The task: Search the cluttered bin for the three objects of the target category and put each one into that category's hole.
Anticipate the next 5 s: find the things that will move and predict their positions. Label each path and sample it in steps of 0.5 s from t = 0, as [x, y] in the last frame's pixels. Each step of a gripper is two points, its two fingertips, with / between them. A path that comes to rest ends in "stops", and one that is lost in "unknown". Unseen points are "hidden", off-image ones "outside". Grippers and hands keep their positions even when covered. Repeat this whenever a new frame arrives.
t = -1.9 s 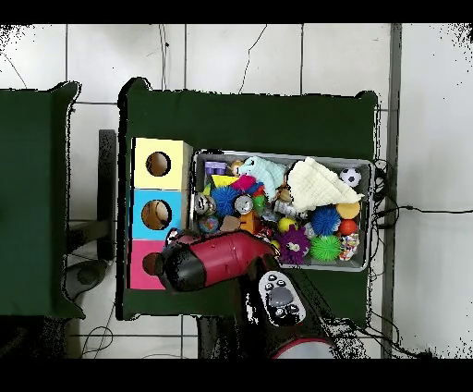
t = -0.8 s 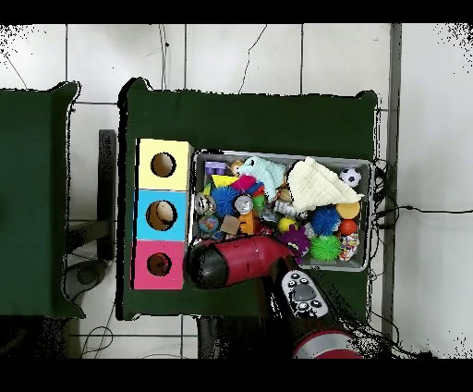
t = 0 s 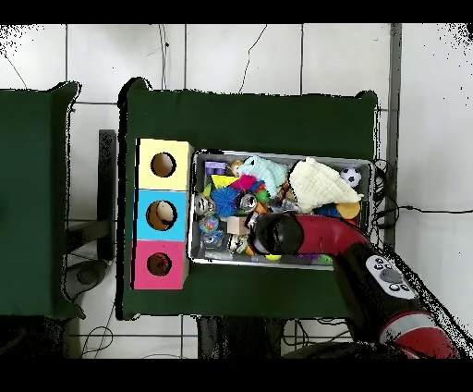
long orange building block: [266, 216] [268, 215] [269, 215] [275, 213] [286, 211] [297, 210] [299, 210] [300, 209] [296, 209] [293, 208] [292, 208]
small dark red soda can: [247, 202] [247, 202] [247, 202] [251, 203] [254, 205] [261, 210] stops
purple spiky ball: [310, 244] [313, 244] [314, 244] [318, 243] [322, 240] [322, 243] [320, 243] stops
cream cloth: [321, 185] [321, 184] [321, 184] [323, 183] [325, 183] [328, 183] stops
gripper: [259, 223]/[259, 223] [256, 220]/[256, 220] [255, 220]/[255, 220] [255, 217]/[255, 217] [272, 209]/[272, 209] [284, 201]/[284, 201] [285, 198]/[285, 198] [286, 198]/[286, 198] [296, 190]/[296, 190] [312, 168]/[312, 168] [315, 162]/[315, 162]

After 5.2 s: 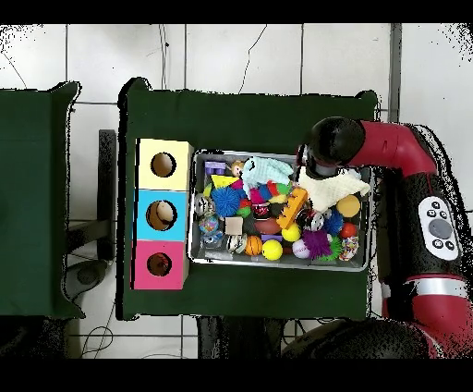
long orange building block: [292, 208] [292, 208] [292, 207] [292, 206] [292, 205] [294, 205] [297, 204] [300, 203] [302, 201] [305, 199] [308, 198]
purple spiky ball: [316, 243] [316, 243] [316, 243] [316, 243] [316, 243] [317, 243] [320, 244] [325, 247] stops
gripper: [313, 162]/[313, 162] [295, 182]/[295, 182] [274, 202]/[274, 202] [265, 200]/[265, 200] [264, 199]/[264, 199] [270, 211]/[270, 211] [281, 218]/[281, 218] [288, 219]/[288, 219] [290, 217]/[290, 217] [291, 218]/[291, 218] [299, 216]/[299, 216]

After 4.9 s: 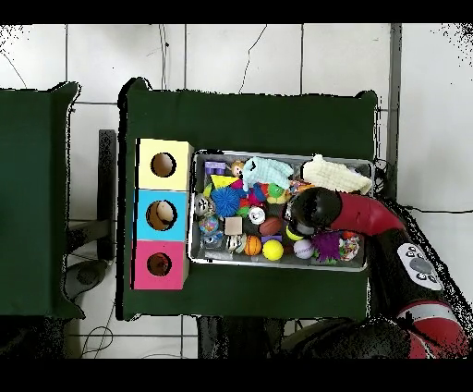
gripper: [297, 216]/[297, 216] [304, 217]/[304, 217] [305, 217]/[305, 217] [305, 216]/[305, 216] [305, 216]/[305, 216] [306, 219]/[306, 219] [301, 211]/[301, 211] [291, 209]/[291, 209] [287, 211]/[287, 211] [288, 209]/[288, 209] [292, 212]/[292, 212]

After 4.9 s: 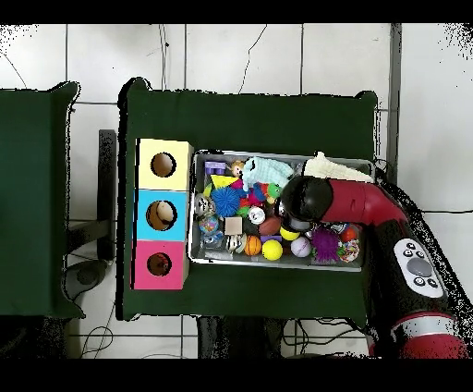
gripper: [292, 212]/[292, 212] [290, 217]/[290, 217] [286, 226]/[286, 226] [290, 234]/[290, 234] [300, 246]/[300, 246] [299, 247]/[299, 247] [292, 251]/[292, 251] [282, 253]/[282, 253] [283, 248]/[283, 248] [283, 248]/[283, 248] [288, 247]/[288, 247]

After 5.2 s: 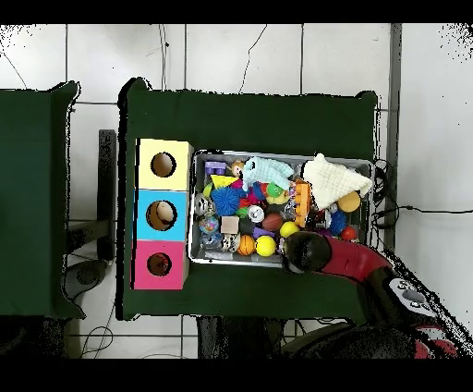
long orange building block: [302, 203] [302, 203] [303, 202] [303, 202] [301, 203] [302, 204] [304, 205] [304, 205] [302, 205] [296, 206] [290, 206]
purple spiky ball: [322, 242] [327, 241] [332, 240] [339, 238] [345, 239] [343, 238] [340, 235] stops
cream cloth: [333, 181] [333, 181] [334, 180] [335, 178] [335, 175] [335, 172] [336, 169] [336, 169] [336, 169] [333, 174] [333, 178]
gripper: [288, 247]/[288, 247] [288, 247]/[288, 247] [289, 245]/[289, 245] [301, 237]/[301, 237] [319, 220]/[319, 220] [328, 193]/[328, 193] [330, 185]/[330, 185] [329, 187]/[329, 187] [326, 186]/[326, 186] [311, 202]/[311, 202] [291, 210]/[291, 210]

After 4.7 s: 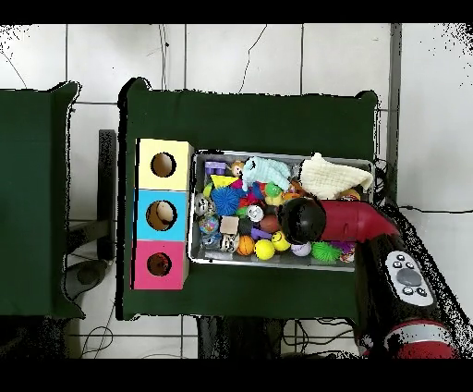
long orange building block: [293, 206] [288, 207] [289, 207] [288, 207] [287, 208] [286, 209] [286, 209] [285, 210] [283, 212] stops
small dark red soda can: [255, 214] [254, 214] [253, 214] [253, 214] [250, 217] [248, 218] [248, 217] [246, 219] [248, 222] stops
gripper: [299, 211]/[299, 211] [287, 211]/[287, 211] [291, 211]/[291, 211] [291, 208]/[291, 208] [286, 203]/[286, 203] [279, 198]/[279, 198] [278, 198]/[278, 198] [277, 202]/[277, 202] [256, 226]/[256, 226] [245, 244]/[245, 244] [244, 244]/[244, 244]

